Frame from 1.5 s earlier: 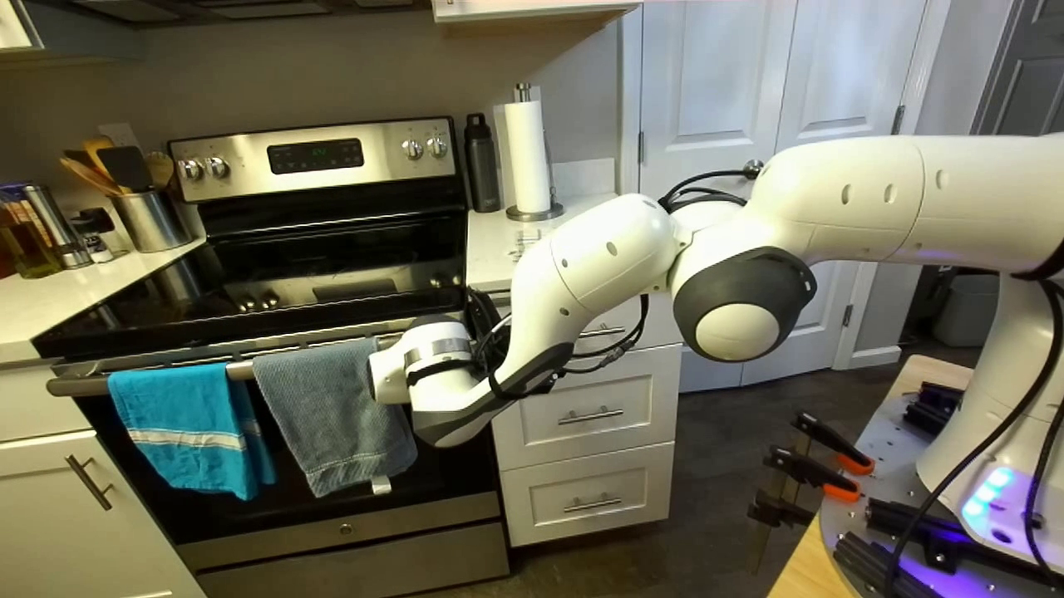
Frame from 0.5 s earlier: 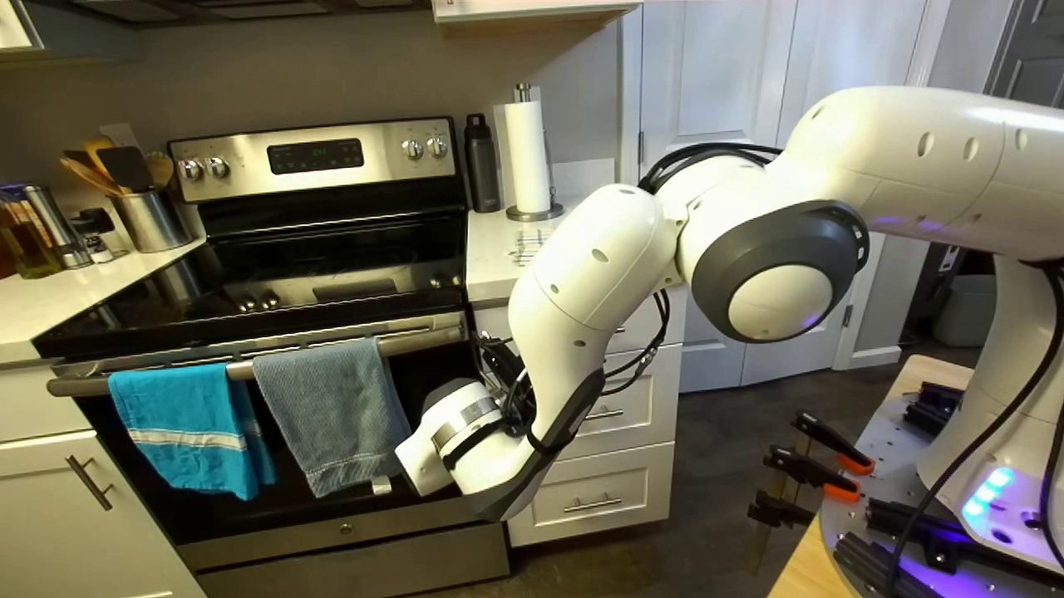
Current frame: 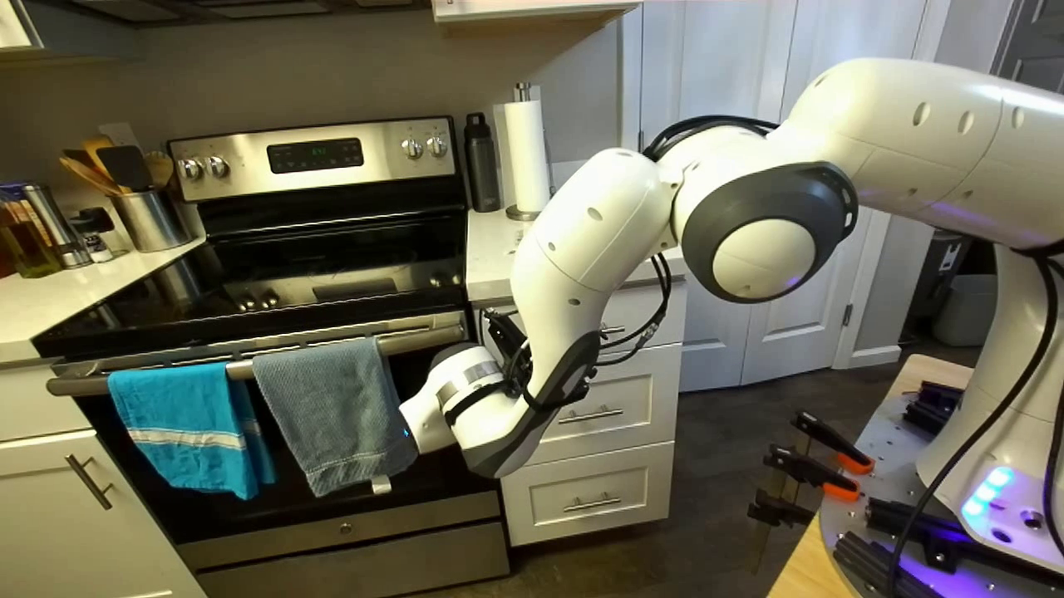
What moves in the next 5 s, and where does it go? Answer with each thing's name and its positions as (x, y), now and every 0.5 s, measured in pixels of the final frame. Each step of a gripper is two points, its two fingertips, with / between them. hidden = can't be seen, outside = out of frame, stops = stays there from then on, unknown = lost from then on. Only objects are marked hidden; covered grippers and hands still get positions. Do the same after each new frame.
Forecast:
gripper: (564, 338)/(593, 369) (572, 333)/(591, 366) (565, 343)/(584, 380) (561, 352)/(581, 391) (556, 335)/(578, 372) (559, 326)/(582, 361) (557, 332)/(579, 367) (547, 335)/(570, 370) (550, 330)/(572, 364) (565, 333)/(586, 366) (566, 333)/(585, 367)

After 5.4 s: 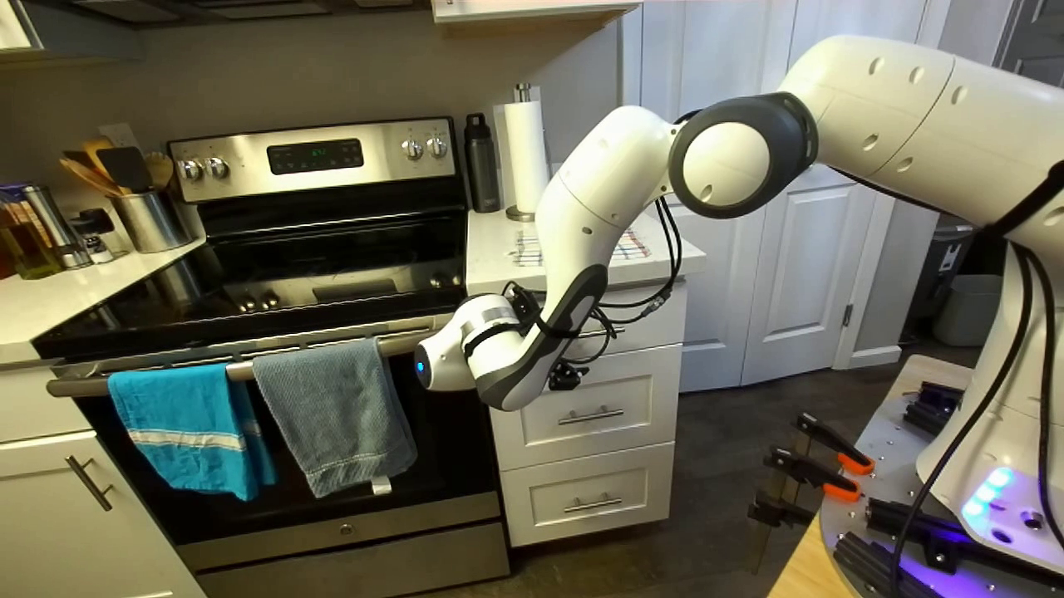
white drawer with metal handle: (583, 326) (583, 326) (583, 326) (585, 327) (589, 332) (601, 346) (621, 367) stops
gripper: (566, 334)/(585, 368) (566, 334)/(583, 369) (566, 335)/(583, 370) (566, 336)/(583, 372) (567, 341)/(585, 377) (580, 371)/(603, 410) (598, 424)/(630, 472) (587, 431)/(616, 480) (586, 432)/(615, 481) (586, 432)/(615, 481) (571, 438)/(595, 490)

